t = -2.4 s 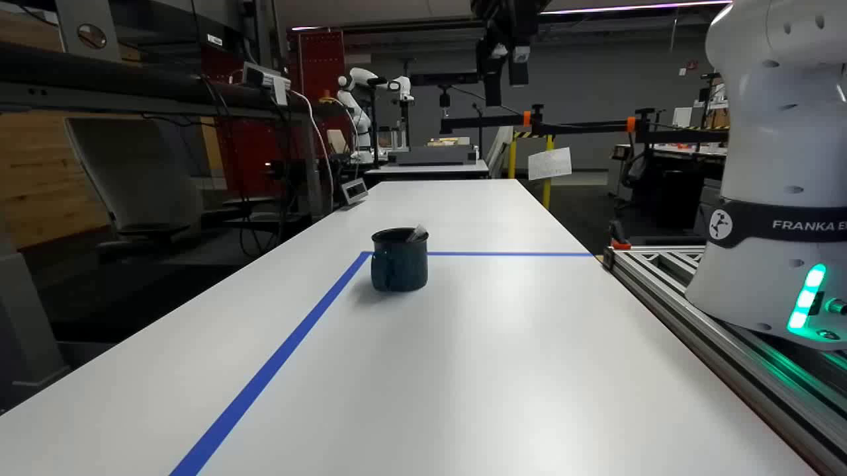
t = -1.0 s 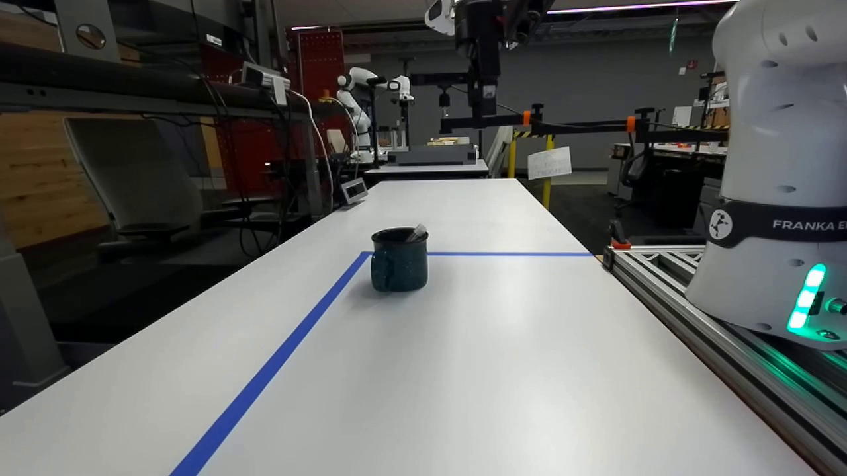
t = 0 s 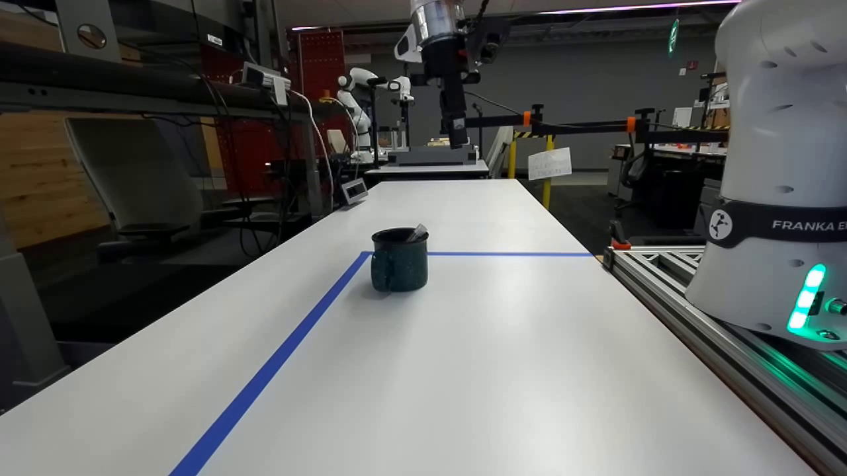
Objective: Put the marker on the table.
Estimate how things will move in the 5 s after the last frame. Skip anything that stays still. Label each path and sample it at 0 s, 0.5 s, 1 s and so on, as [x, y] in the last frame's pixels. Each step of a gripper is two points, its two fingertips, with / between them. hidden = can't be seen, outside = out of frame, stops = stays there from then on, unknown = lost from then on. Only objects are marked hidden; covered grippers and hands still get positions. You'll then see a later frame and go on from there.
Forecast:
gripper: [457, 148]/[462, 145] [439, 167]/[446, 166] [426, 180]/[429, 179] [421, 185]/[413, 191] [420, 191]/[408, 200] [423, 202]/[412, 211] [417, 215]/[409, 223] [405, 227]/[404, 229] [406, 232]/[404, 237] [406, 239]/[405, 244] [413, 244]/[413, 247]

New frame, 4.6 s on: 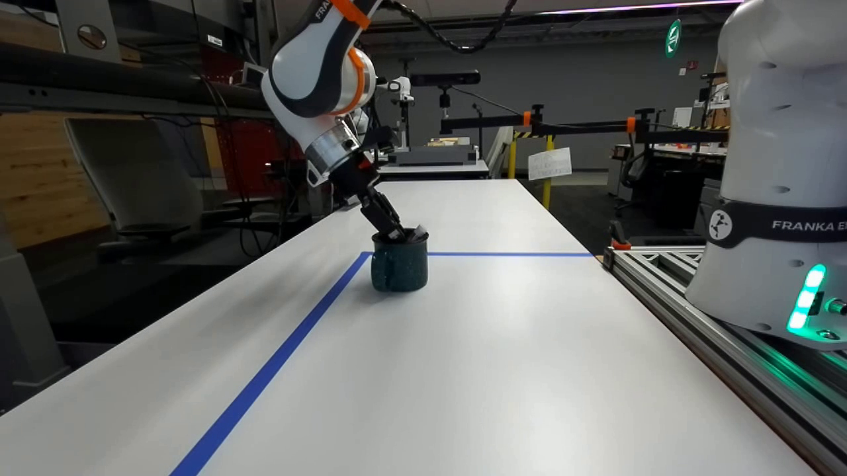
marker with red cap: [401, 253] [401, 251] [389, 222] [368, 215] [336, 255] [331, 271] [335, 277] [339, 279] [335, 286] [328, 294] [326, 290]
gripper: [407, 241]/[407, 245] [413, 244]/[413, 246] [402, 214]/[402, 217] [377, 204]/[378, 209] [345, 249]/[347, 254] [341, 264]/[343, 269] [347, 270]/[350, 274] [350, 271]/[352, 275] [353, 274]/[356, 278] [352, 265]/[361, 278] [349, 224]/[344, 239]

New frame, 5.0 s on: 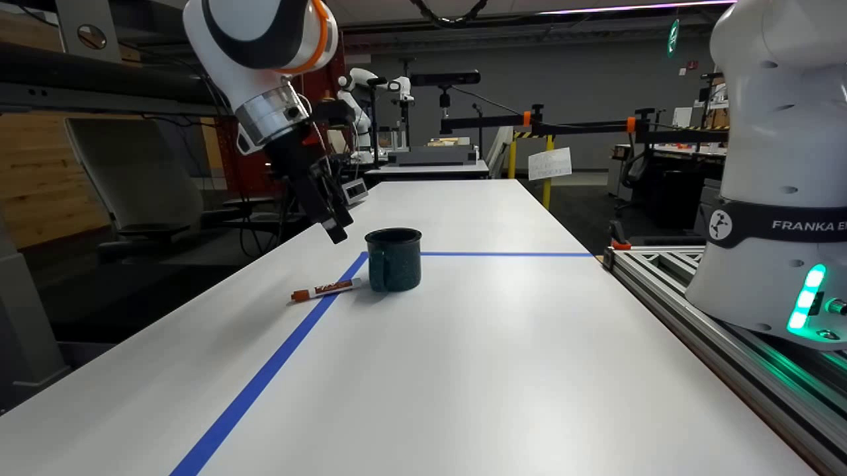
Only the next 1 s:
gripper: [349, 224]/[344, 239] [344, 195]/[319, 210] [339, 195]/[308, 211]

